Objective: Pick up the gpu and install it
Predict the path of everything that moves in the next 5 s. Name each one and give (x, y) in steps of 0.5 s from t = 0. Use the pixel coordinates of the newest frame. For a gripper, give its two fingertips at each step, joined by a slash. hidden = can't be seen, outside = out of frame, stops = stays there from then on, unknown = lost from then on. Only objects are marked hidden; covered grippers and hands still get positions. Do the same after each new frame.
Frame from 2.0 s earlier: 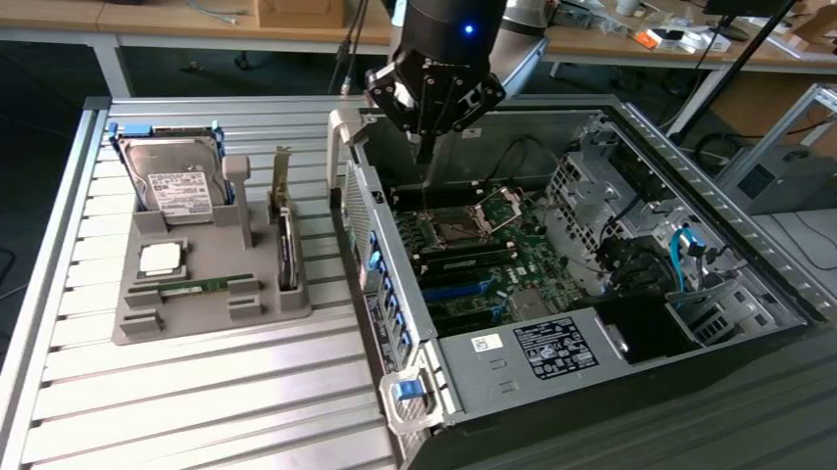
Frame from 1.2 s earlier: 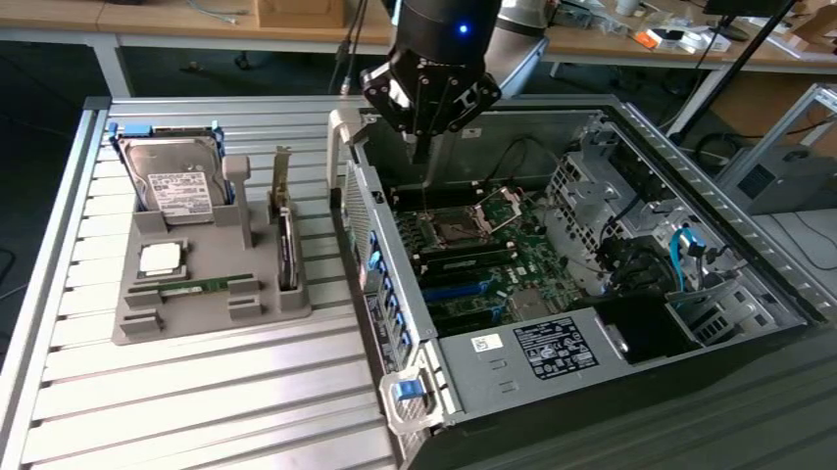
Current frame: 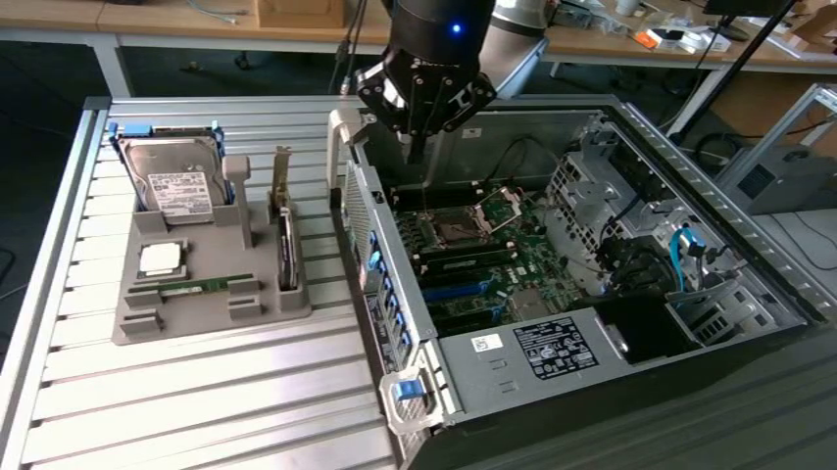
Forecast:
black robot gripper: (412, 162)/(417, 162) (410, 162)/(415, 162) (407, 163)/(413, 163) (405, 163)/(410, 163) (403, 163)/(408, 163) (401, 163)/(406, 163) (399, 163)/(404, 163) (397, 163)/(402, 163) stops

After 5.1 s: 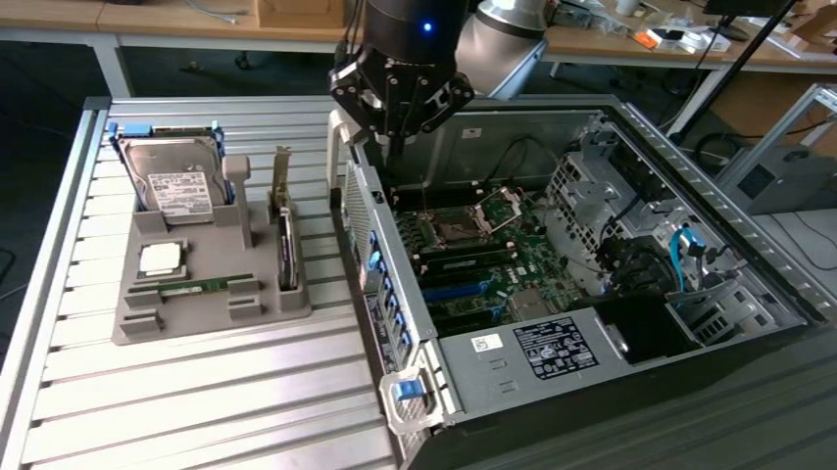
black robot gripper: (391, 163)/(396, 163) (389, 164)/(394, 164) (387, 164)/(393, 164) (385, 164)/(390, 164) (383, 164)/(388, 164) (381, 164)/(386, 164) (379, 164)/(384, 164) (376, 164)/(382, 164) (374, 164)/(379, 164) stops

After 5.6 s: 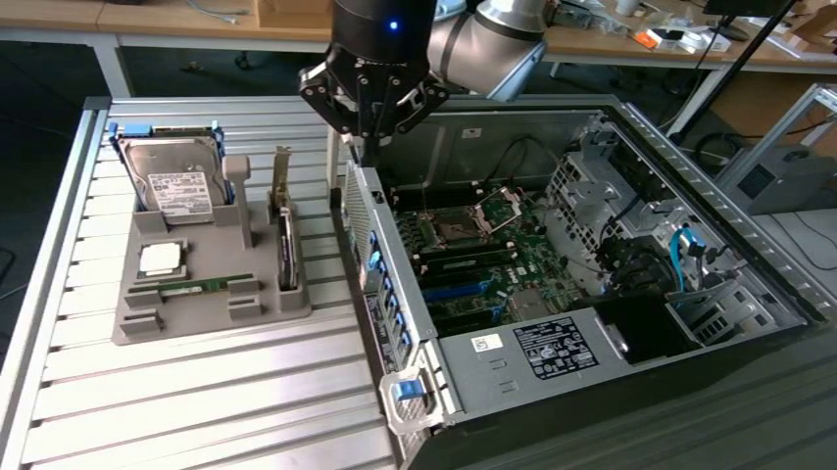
black robot gripper: (366, 166)/(371, 166) (363, 166)/(369, 166) (361, 166)/(366, 166) (358, 166)/(364, 166) (357, 166)/(362, 166) (355, 166)/(360, 166) (353, 166)/(358, 166) stops

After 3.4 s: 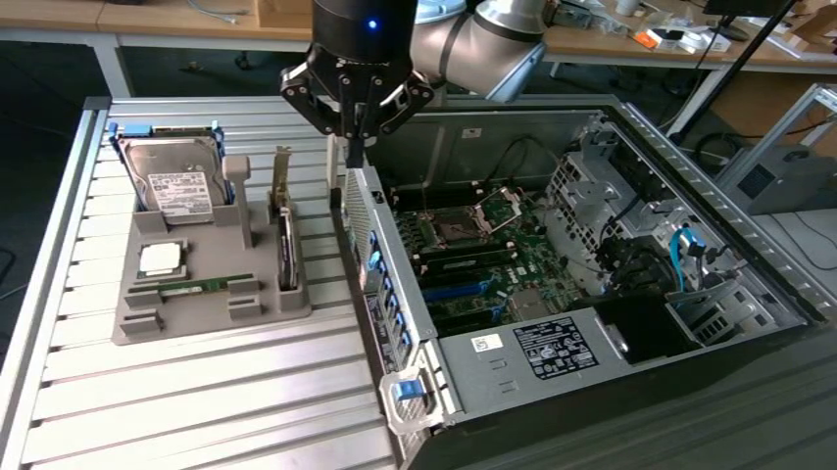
black robot gripper: (352, 166)/(357, 166) (350, 166)/(355, 166) (349, 166)/(354, 166) (347, 167)/(352, 167) (345, 167)/(351, 167) (343, 167)/(348, 167) (340, 167)/(345, 167) (337, 167)/(342, 167) (334, 167)/(339, 167) stops

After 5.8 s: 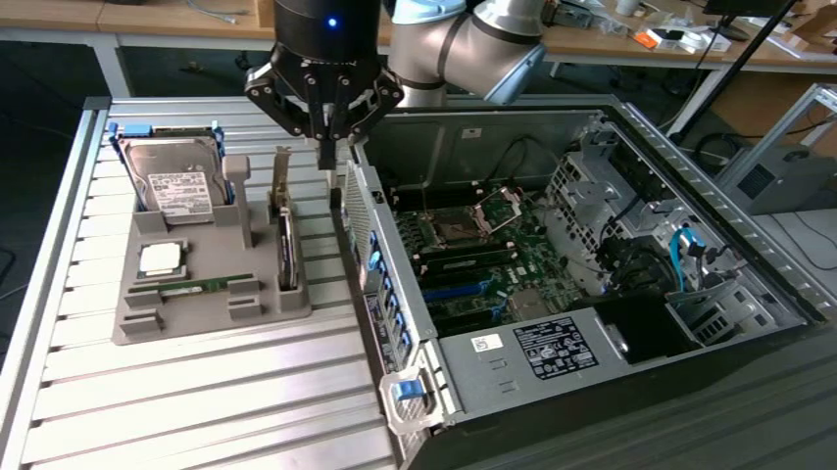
black robot gripper: (324, 168)/(330, 168) (321, 168)/(326, 168) (318, 168)/(323, 168) (315, 168)/(320, 168) (312, 168)/(317, 168) (309, 169)/(314, 169) (305, 170)/(311, 170) (302, 170)/(308, 170) (299, 170)/(305, 170) stops

